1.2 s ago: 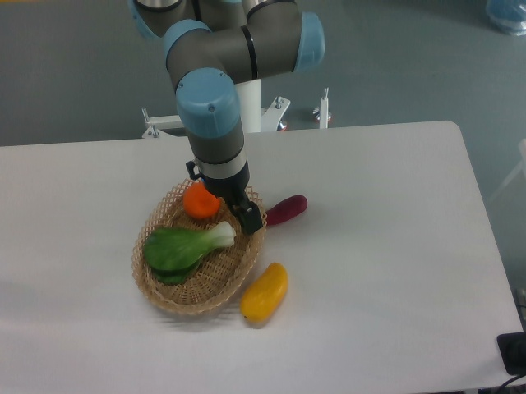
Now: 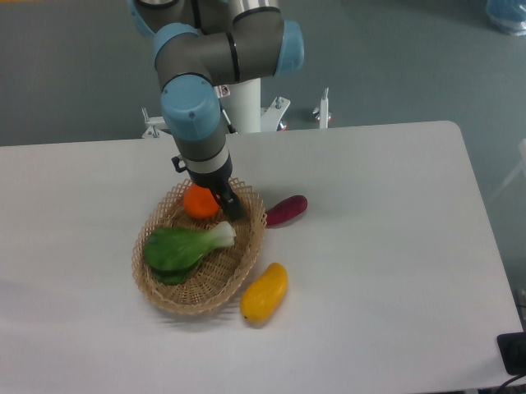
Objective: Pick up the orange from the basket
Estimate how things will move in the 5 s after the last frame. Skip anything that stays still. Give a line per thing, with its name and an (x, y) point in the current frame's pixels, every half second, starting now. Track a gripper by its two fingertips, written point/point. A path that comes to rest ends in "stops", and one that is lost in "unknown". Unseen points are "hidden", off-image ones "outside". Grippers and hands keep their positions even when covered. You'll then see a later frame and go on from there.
orange: (201, 201) (201, 201) (201, 201) (201, 201) (201, 201) (201, 201) (203, 203) (204, 205) (206, 206) (207, 206) (218, 211)
gripper: (233, 215)/(211, 182) (221, 209)/(201, 175) (215, 210)/(196, 175) (212, 214)/(195, 179) (214, 214)/(196, 180) (215, 217)/(198, 182) (215, 218)/(199, 186) (216, 219)/(200, 187) (214, 216)/(203, 195) (216, 215)/(206, 194) (214, 222)/(203, 201)

